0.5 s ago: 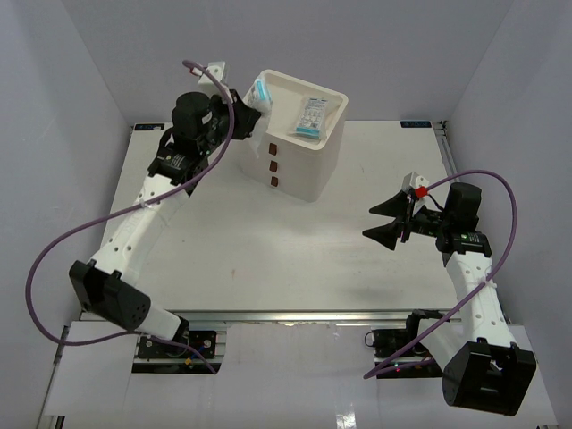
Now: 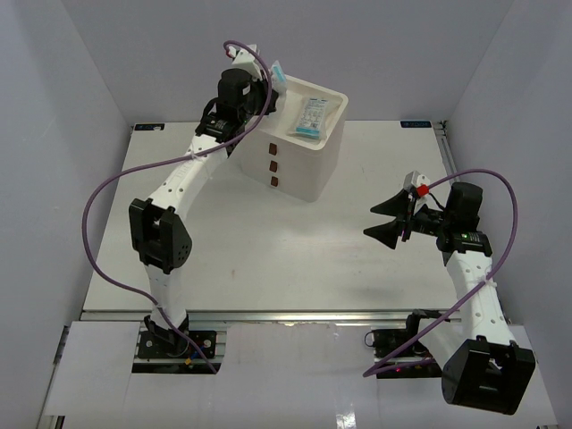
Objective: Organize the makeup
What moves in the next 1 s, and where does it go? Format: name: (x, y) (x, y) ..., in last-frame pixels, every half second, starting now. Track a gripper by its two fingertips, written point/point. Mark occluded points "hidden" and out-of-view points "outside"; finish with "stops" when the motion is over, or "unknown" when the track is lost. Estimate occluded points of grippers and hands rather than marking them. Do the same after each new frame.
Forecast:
clear packet with blue and white label: (277, 87) (276, 100) (276, 100)
robot's left gripper: (275, 94)/(276, 93) (265, 85)/(288, 84) (237, 172)/(262, 188)
robot's right gripper: (364, 229)/(371, 208) (368, 227)/(376, 207) (381, 218)/(401, 201)

